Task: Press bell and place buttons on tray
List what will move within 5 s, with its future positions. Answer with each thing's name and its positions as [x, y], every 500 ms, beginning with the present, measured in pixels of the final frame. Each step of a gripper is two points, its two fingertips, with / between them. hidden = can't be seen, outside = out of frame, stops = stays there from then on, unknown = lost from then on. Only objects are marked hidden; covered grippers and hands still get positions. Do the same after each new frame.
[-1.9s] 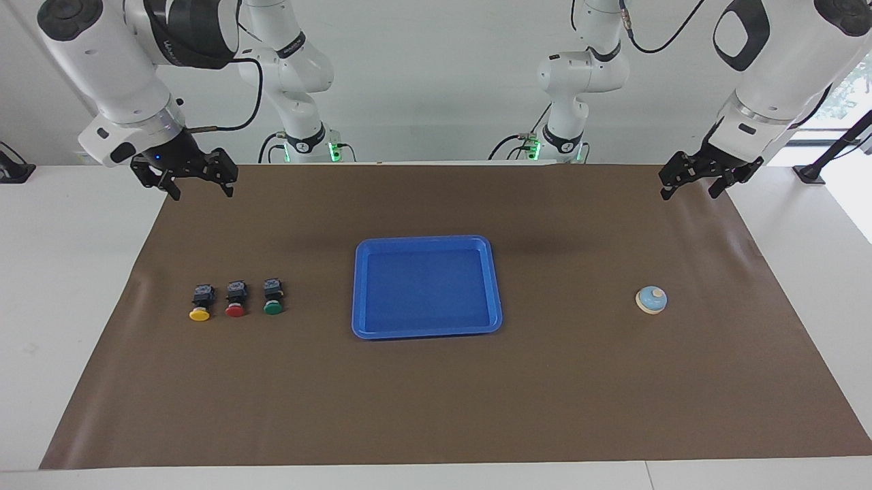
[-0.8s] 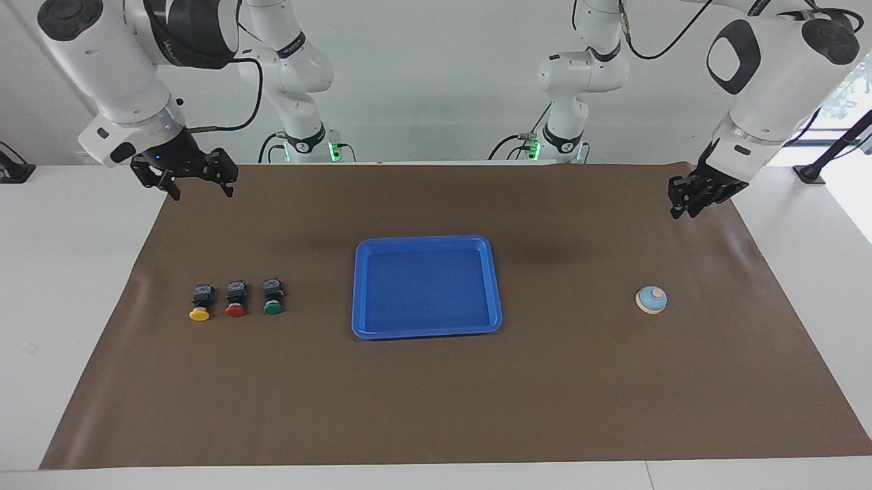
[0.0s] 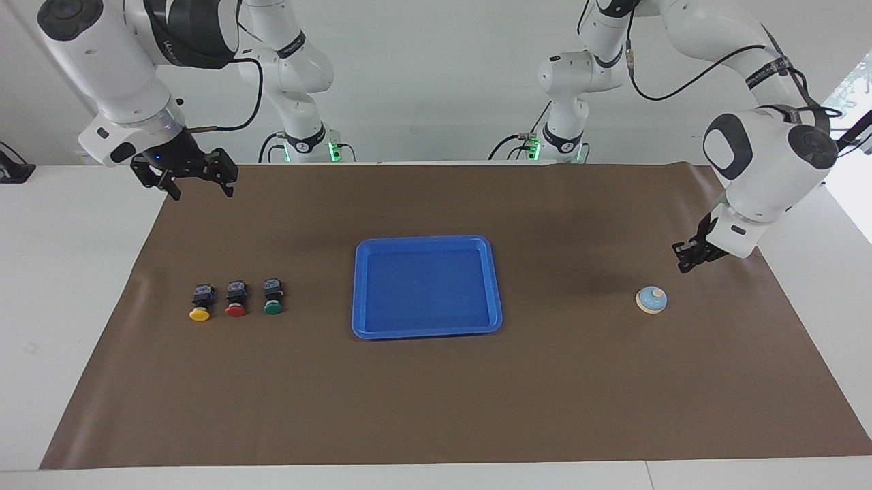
robot's left gripper: [682, 278]/[683, 278] [671, 290]/[671, 290] [661, 290]/[661, 290] [674, 274]/[675, 274] [677, 231]/[692, 229] [673, 194]/[713, 189] [666, 191]/[706, 187] [667, 191]/[707, 187] [668, 194]/[709, 190] [664, 199]/[706, 196] [661, 197]/[703, 194]
robot's right gripper: [179, 195]/[228, 192] [179, 195]/[228, 192] [179, 195]/[228, 192] [179, 195]/[228, 192] [179, 195]/[228, 192] [179, 195]/[228, 192] [179, 195]/[228, 192] [170, 201]/[221, 195] [160, 238]/[207, 234] [171, 281]/[213, 277] [176, 290]/[216, 285]

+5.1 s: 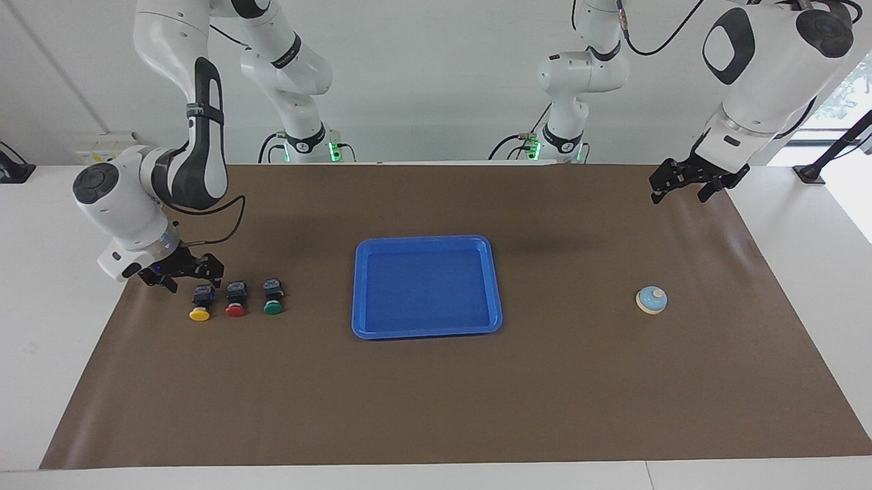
yellow push button: [202, 302] [202, 302] [202, 302] [203, 302] [238, 295] [329, 280] [380, 281] stops
robot's right gripper: [176, 290]/[216, 286] [178, 298]/[217, 294] [183, 302]/[209, 299] [191, 302]/[208, 300] [221, 288]/[240, 286] [325, 274]/[343, 275] [373, 276]/[390, 279] [376, 278]/[396, 281] [339, 269]/[377, 275] [241, 283]/[281, 284] [210, 290]/[249, 288]

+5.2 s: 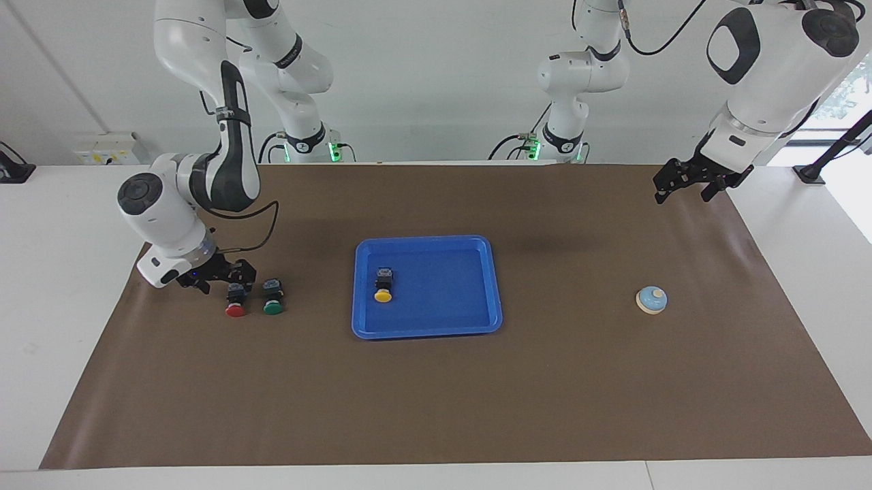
red push button: [236, 298] [236, 298] [236, 298] [262, 292] [362, 272] [416, 275] [417, 284] stops
robot's right gripper: [208, 291]/[248, 289] [216, 293]/[254, 290] [226, 294]/[250, 292] [250, 283]/[268, 282] [366, 259]/[383, 261] [413, 271]/[428, 273] [406, 273]/[432, 277] [359, 269]/[398, 273] [255, 294]/[294, 290] [260, 295]/[297, 289] [272, 295]/[289, 293]

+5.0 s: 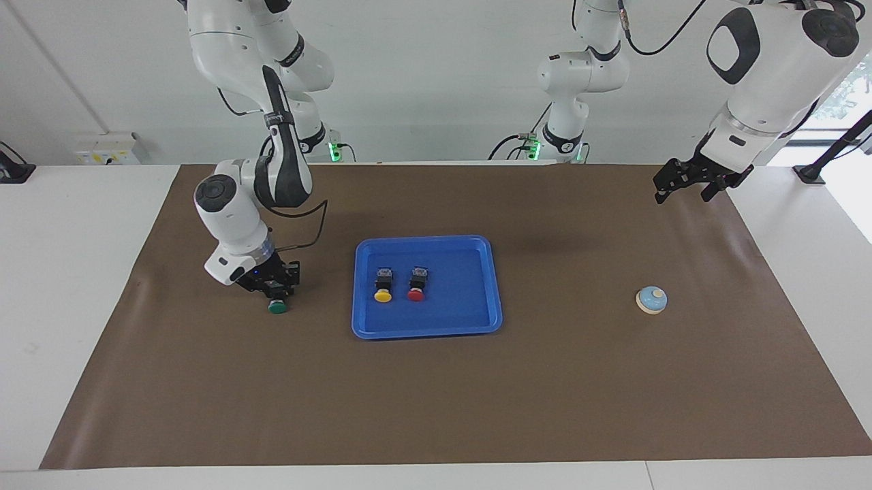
green push button: [277, 295] [300, 285] [361, 272] [441, 270] [449, 277] stops
robot's left gripper: [665, 197]/[707, 194] [665, 197]/[707, 194] [665, 197]/[707, 194] [665, 197]/[707, 194] [665, 197]/[707, 194] [665, 197]/[707, 194] [665, 197]/[707, 194] [665, 197]/[707, 194] [665, 197]/[707, 194] [670, 203]/[707, 198] [685, 238]/[686, 238]
robot's right gripper: [271, 295]/[289, 293] [296, 282]/[313, 280] [370, 266]/[387, 267] [441, 267]/[458, 270] [441, 273]/[461, 277] [416, 265]/[454, 272] [314, 250]/[359, 252] [222, 208]/[272, 208] [206, 210]/[254, 209] [201, 212]/[248, 211] [198, 209]/[246, 209]

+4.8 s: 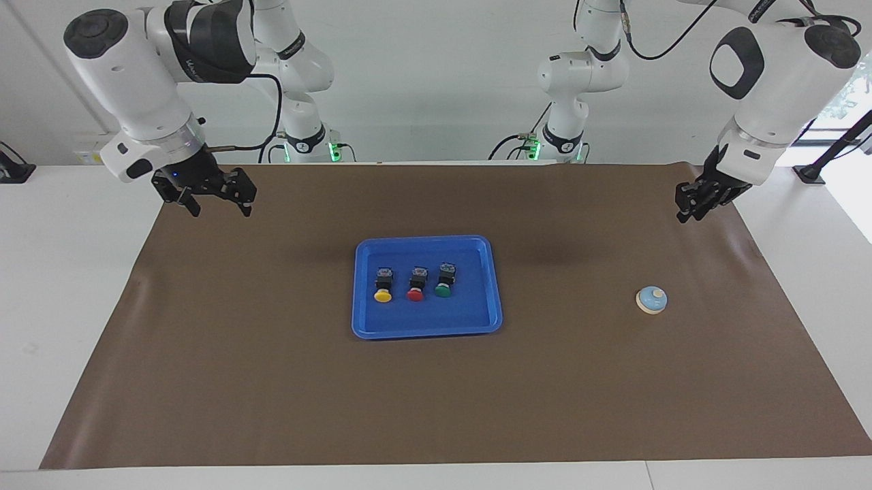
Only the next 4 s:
robot's left gripper: [684, 215]/[701, 212] [673, 276]/[673, 276] [664, 289]/[665, 289] [664, 282]/[667, 281] [666, 215]/[701, 210] [662, 198]/[702, 194] [660, 199]/[700, 194] [661, 194]/[702, 191] [664, 190]/[705, 187]

